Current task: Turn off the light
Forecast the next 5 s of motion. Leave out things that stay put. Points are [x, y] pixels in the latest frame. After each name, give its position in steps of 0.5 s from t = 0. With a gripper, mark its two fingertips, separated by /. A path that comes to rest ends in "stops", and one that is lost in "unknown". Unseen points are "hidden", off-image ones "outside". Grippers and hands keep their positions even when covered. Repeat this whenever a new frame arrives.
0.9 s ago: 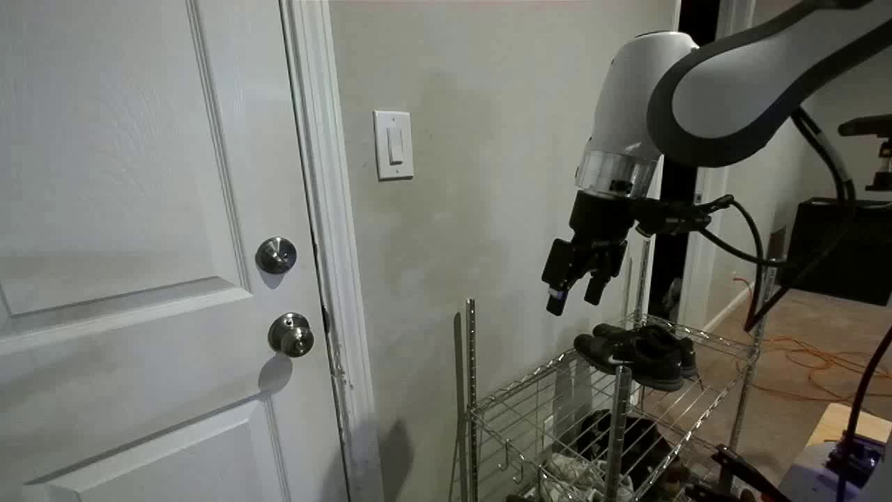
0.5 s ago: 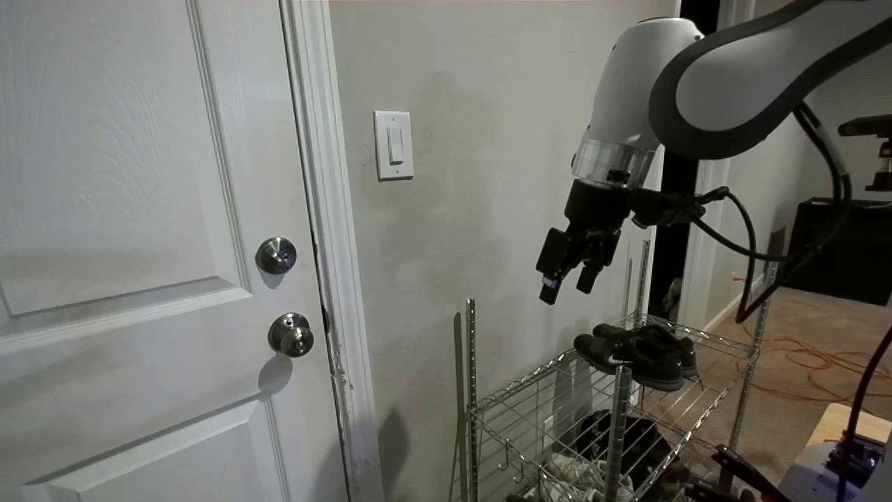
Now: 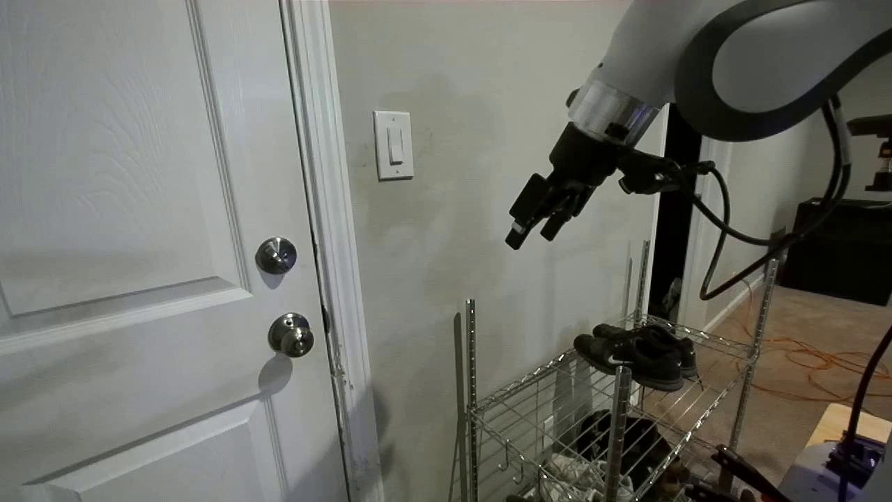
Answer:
gripper: [546, 238]/[513, 245] [530, 208]/[497, 212] [532, 207]/[499, 211] [511, 196]/[489, 202] [474, 177]/[469, 179] [442, 166]/[442, 166] [427, 160]/[427, 160] [419, 156]/[419, 156] [409, 155]/[409, 156] stops

